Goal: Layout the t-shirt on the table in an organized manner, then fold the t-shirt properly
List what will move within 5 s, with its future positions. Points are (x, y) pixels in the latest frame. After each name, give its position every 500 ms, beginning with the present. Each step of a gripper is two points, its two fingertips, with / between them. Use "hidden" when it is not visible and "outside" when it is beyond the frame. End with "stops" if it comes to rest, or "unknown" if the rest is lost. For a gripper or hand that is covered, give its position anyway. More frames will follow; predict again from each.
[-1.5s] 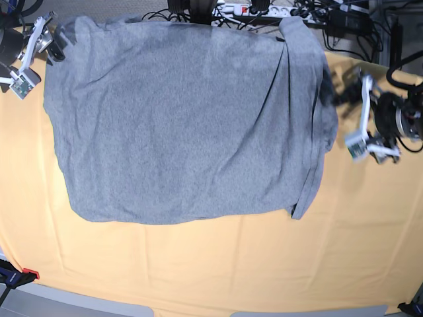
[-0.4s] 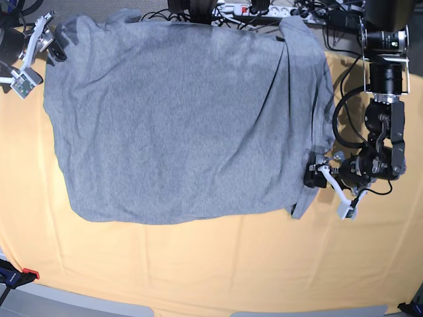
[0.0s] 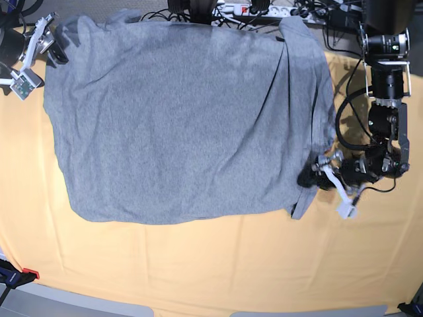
grey t-shirt: (185, 119) (181, 118) (177, 116) (168, 113) (167, 112) (167, 112) (167, 112) (166, 112) (165, 113) (174, 116) (185, 116)
robot's left gripper: (313, 176)/(297, 172) (275, 165)/(275, 165) (245, 165)/(245, 165) (216, 142)/(216, 141) (234, 165)/(225, 145) (272, 173)/(256, 154) (220, 173)/(207, 151) (220, 163)/(205, 141) (212, 172)/(212, 171) (260, 205)/(259, 204) (305, 197)/(304, 196)
robot's right gripper: (70, 59)/(50, 83) (70, 64)/(50, 87) (71, 64)/(50, 87) (75, 64)/(54, 86) (77, 63)/(56, 85) (78, 63)/(56, 85) (78, 63)/(56, 85) (78, 63)/(56, 85) (78, 63)/(56, 85) (75, 76)/(53, 99) (59, 142)/(35, 161)

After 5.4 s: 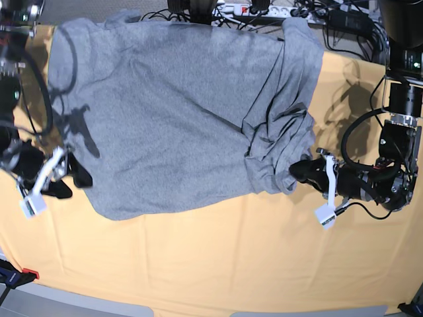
grey t-shirt: (184, 113) (184, 113) (184, 113) (184, 113) (183, 113) (187, 132) (193, 162) (190, 134) (189, 125) (189, 122) (188, 120)
robot's left gripper: (295, 171)/(294, 170) (295, 170)/(294, 169) (294, 170)/(294, 169) (295, 170)/(294, 169) (294, 170)/(294, 169) (307, 205)/(306, 204) (327, 272)/(326, 271) (313, 208)/(312, 207) (302, 197)/(301, 196) (322, 184)/(321, 183) (317, 156)/(306, 142)
robot's right gripper: (92, 185)/(74, 196) (110, 215)/(97, 213) (127, 205)/(113, 204) (125, 213)/(109, 213) (128, 207)/(115, 207) (94, 252)/(92, 252) (69, 281)/(68, 281) (86, 231)/(84, 231) (89, 189)/(88, 189) (78, 176)/(70, 180) (109, 211)/(96, 220)

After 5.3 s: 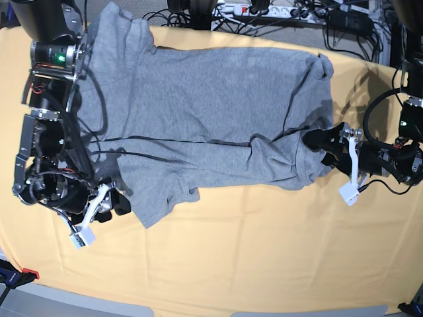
grey t-shirt: (188, 120) (188, 120) (187, 122) (186, 127) (185, 134) (183, 136) (183, 136) (183, 136) (186, 139) (193, 146) (196, 155)
robot's left gripper: (317, 155)/(306, 141) (317, 155)/(306, 140) (317, 155)/(306, 140) (319, 157)/(308, 142) (351, 207)/(337, 193) (350, 206)/(336, 194) (260, 196)/(251, 181) (243, 157)/(231, 137) (253, 204)/(253, 203) (332, 238)/(331, 237) (335, 253)/(334, 252)
robot's right gripper: (131, 213)/(114, 220) (146, 198)/(131, 199) (150, 203)/(149, 203) (137, 266)/(136, 266) (134, 268)/(132, 269) (104, 275)/(102, 275) (112, 269)/(110, 269) (109, 268)/(107, 268) (112, 268)/(111, 268) (101, 269)/(99, 269) (108, 285)/(106, 285)

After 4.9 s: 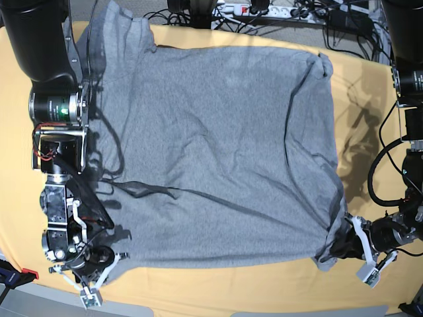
grey t-shirt: (196, 154) (196, 158) (195, 163) (195, 167) (194, 168) (193, 165) (192, 162) (191, 160) (191, 160) (191, 160) (188, 159)
robot's left gripper: (336, 251)/(335, 250) (335, 256)/(334, 256) (337, 266)/(335, 265) (339, 286)/(337, 286) (345, 274)/(343, 273) (379, 293)/(351, 292) (344, 257)/(322, 247) (356, 236)/(339, 227) stops
robot's right gripper: (108, 279)/(106, 280) (120, 299)/(118, 299) (101, 300)/(99, 300) (79, 298)/(78, 298) (93, 297)/(91, 297) (85, 314)/(58, 312) (81, 272)/(59, 276) (75, 218)/(60, 223) (57, 166)/(44, 166) (78, 159)/(64, 158) (64, 154)/(62, 154)

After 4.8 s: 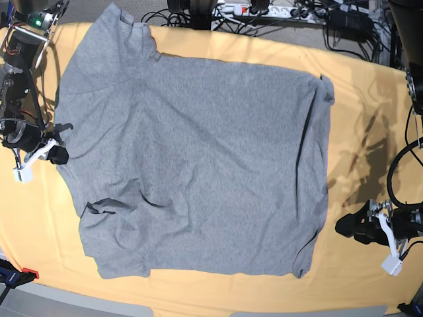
grey t-shirt: (191, 160) (183, 158) (176, 155) stops
robot's left gripper: (356, 236)/(339, 227) (356, 236)/(339, 227) (356, 236)/(339, 227) (378, 218)/(365, 216) (374, 167)/(364, 165) (387, 156)/(375, 153) (386, 156)/(373, 152) (348, 131)/(335, 115) (357, 107)/(343, 97) (338, 96)/(324, 89) (303, 87)/(295, 82)
robot's right gripper: (70, 155)/(68, 154) (38, 146)/(36, 145) (33, 134)/(27, 130) (24, 138)/(18, 134) (22, 95)/(12, 94) (43, 70)/(36, 67) (62, 72)/(55, 70) (57, 72)/(49, 70) stops

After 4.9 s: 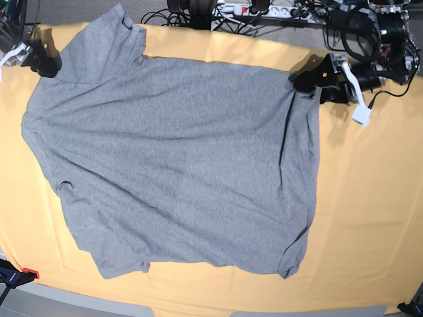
grey t-shirt: (176, 155) (181, 154) (186, 153) (186, 153) (186, 153) (186, 153) (186, 153) (185, 154) (182, 151) (182, 148) (183, 145)
robot's left gripper: (304, 89)/(292, 79) (329, 91)/(328, 90) (349, 103)/(348, 102) (346, 101)/(345, 101) (346, 102)/(345, 101) (346, 102)/(345, 101) (346, 104)/(345, 104) (346, 123)/(345, 122) (330, 111)/(329, 110) (330, 97)/(328, 95) (352, 102)/(350, 100)
robot's right gripper: (54, 73)/(45, 71) (40, 75)/(39, 75) (43, 75)/(36, 75) (82, 69)/(74, 69) (88, 55)/(81, 56) (98, 54)/(90, 55) (100, 46)/(100, 46) (94, 53)/(93, 54) (61, 68)/(60, 68) (54, 58)/(53, 58) (54, 56)/(52, 57)

